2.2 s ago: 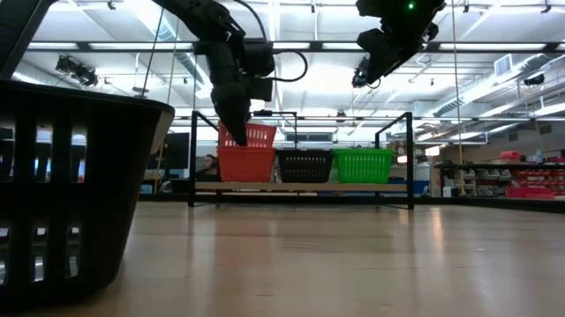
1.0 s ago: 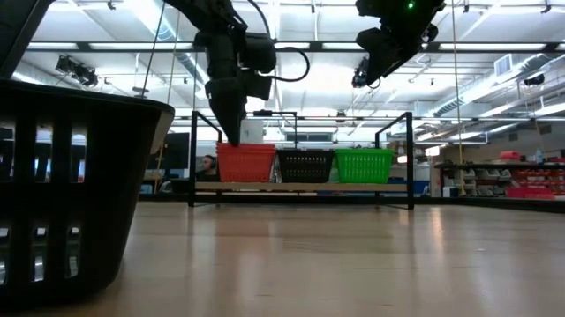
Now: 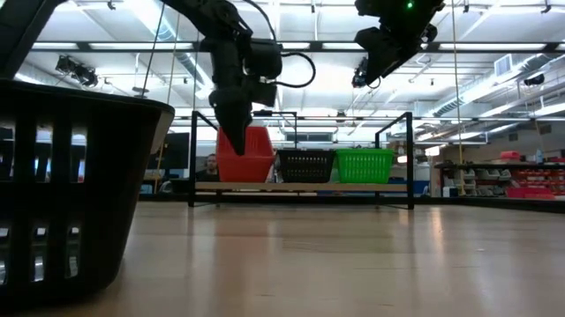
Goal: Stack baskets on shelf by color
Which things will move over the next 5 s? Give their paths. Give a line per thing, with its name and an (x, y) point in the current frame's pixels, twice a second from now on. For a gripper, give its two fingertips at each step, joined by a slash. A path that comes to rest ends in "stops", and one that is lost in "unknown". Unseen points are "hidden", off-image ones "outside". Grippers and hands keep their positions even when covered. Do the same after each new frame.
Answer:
red plastic basket: (245, 149) (240, 153) (238, 162) stops
black plastic basket: (62, 192) (62, 192) (62, 192) (62, 192) (62, 192) (62, 192) (59, 192) (52, 193) (92, 169) (205, 148) (289, 126)
robot's left gripper: (241, 155)/(239, 154) (227, 153)/(225, 152) (230, 139)/(228, 138) (230, 124)/(229, 122) (188, 84)/(179, 77) (98, 84)/(67, 73) outside outside outside (162, 140)/(161, 140) (285, 138)/(285, 138)
robot's right gripper: (367, 84)/(381, 77) (367, 84)/(381, 77) (366, 84)/(380, 77) (366, 84)/(380, 77) (367, 84)/(380, 78) (366, 80)/(379, 76) (367, 76)/(380, 74) (369, 63)/(383, 68) (372, 55)/(385, 61) (377, 56)/(387, 59) (429, 55)/(439, 52)

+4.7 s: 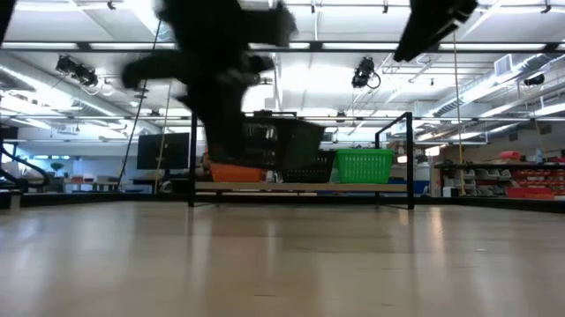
black plastic basket: (265, 144) (305, 114) (303, 112) (306, 132) (295, 145) (296, 157) (297, 163) stops
robot's left gripper: (233, 154)/(233, 154) (300, 122)/(300, 123) (306, 113)/(306, 113) (309, 136)/(309, 136) (291, 150)/(291, 150) (291, 148)/(292, 149) (303, 128)/(303, 129) (226, 118)/(222, 115) (40, 56)/(10, 44) outside outside
robot's right gripper: (395, 62)/(402, 62) (426, 45)/(437, 42) (419, 48)/(430, 43) (414, 51)/(425, 44) (414, 52)/(425, 45) (414, 52)/(425, 45) (414, 52)/(425, 45) (415, 54)/(426, 48) (414, 71)/(425, 64) (408, 57)/(414, 57) (403, 52)/(410, 55)

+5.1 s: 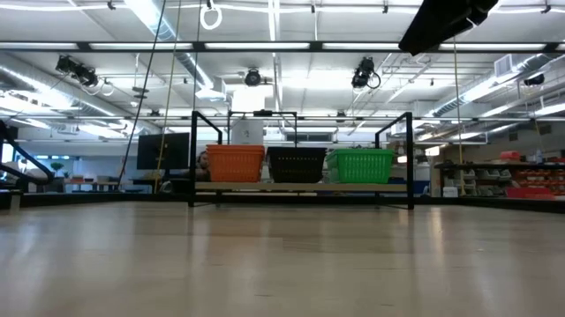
green plastic basket: hidden hidden (135, 179) (211, 189) (230, 191) (230, 191) (230, 191) (230, 191) (290, 156) (337, 101) (352, 98)
robot's left gripper: outside outside (14, 199)/(12, 199) (237, 179)/(229, 181) (184, 126)/(160, 122) (150, 92)/(131, 92) (136, 131)/(115, 131) (128, 130)/(105, 130) (133, 127)/(114, 126) (140, 119)/(124, 117) (143, 115)/(129, 111)
robot's right gripper: (402, 51)/(409, 55) (401, 50)/(409, 55) (405, 51)/(410, 57) (424, 66)/(425, 73) (391, 64)/(387, 78) (264, 72)/(268, 85) (206, 150)/(223, 151) (218, 203)/(230, 196) (278, 197)/(278, 196) (343, 81)/(343, 81) (363, 96)/(363, 96)

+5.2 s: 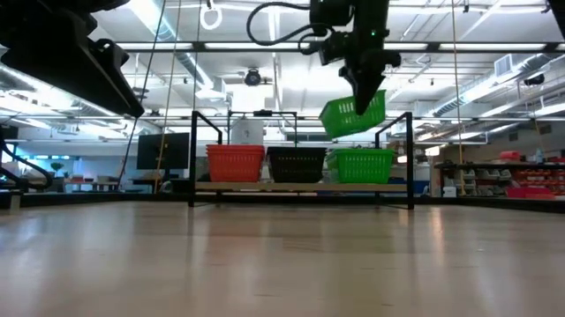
green plastic basket: (353, 114) (355, 132) (358, 150) (358, 160) stops
robot's left gripper: (141, 114)/(126, 110) (142, 106)/(127, 100) (142, 106)/(127, 100) (145, 104)/(130, 99) (148, 101)/(134, 95) (149, 100)/(135, 94) (168, 96)/(157, 90) (173, 91)/(162, 85) stops
robot's right gripper: (361, 114)/(360, 114) (365, 143)/(365, 143) (362, 149)/(361, 149) (352, 120)/(351, 120) (321, 122)/(319, 122) (307, 124)/(304, 123) (293, 144)/(291, 141) (290, 157)/(289, 154) stops

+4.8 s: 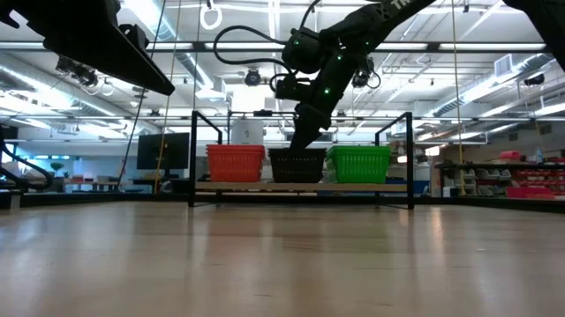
robot's left gripper: (172, 92)/(162, 86) (175, 91)/(165, 86) (192, 96)/(187, 94) (198, 96)/(195, 91) stops
robot's right gripper: (289, 156)/(289, 156) (291, 157)/(291, 157) (291, 157)/(292, 157) (290, 156)/(290, 156) (290, 156)/(290, 156) (290, 150)/(291, 148) (314, 113)/(315, 112) (354, 129)/(354, 127) (345, 156)/(344, 154) (339, 155)/(338, 153) (344, 155)/(342, 154)

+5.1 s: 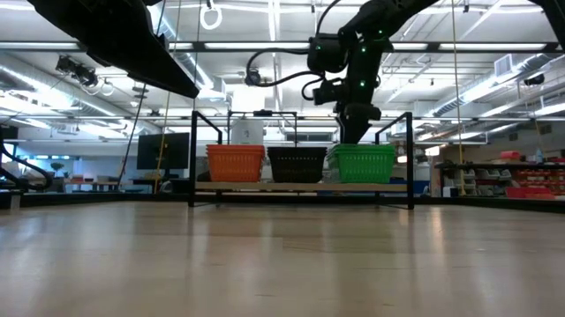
robot's left gripper: (197, 94)/(192, 88) (199, 95)/(194, 89) (199, 89)/(193, 82) (199, 88)/(193, 82) (193, 91)/(185, 85) (193, 91)/(186, 84) (193, 91)/(186, 84) (193, 91)/(186, 84) (193, 91)/(185, 85) (212, 78)/(213, 76) (276, 54)/(276, 53)
robot's right gripper: (345, 155)/(342, 153) (316, 126)/(316, 123) (268, 107)/(269, 104) (245, 135)/(246, 130) (249, 144)/(249, 140) (251, 148)/(251, 146) (249, 148)/(249, 146) (250, 149)/(249, 147) (246, 124)/(246, 121) (269, 68)/(269, 72) (326, 56)/(325, 61)

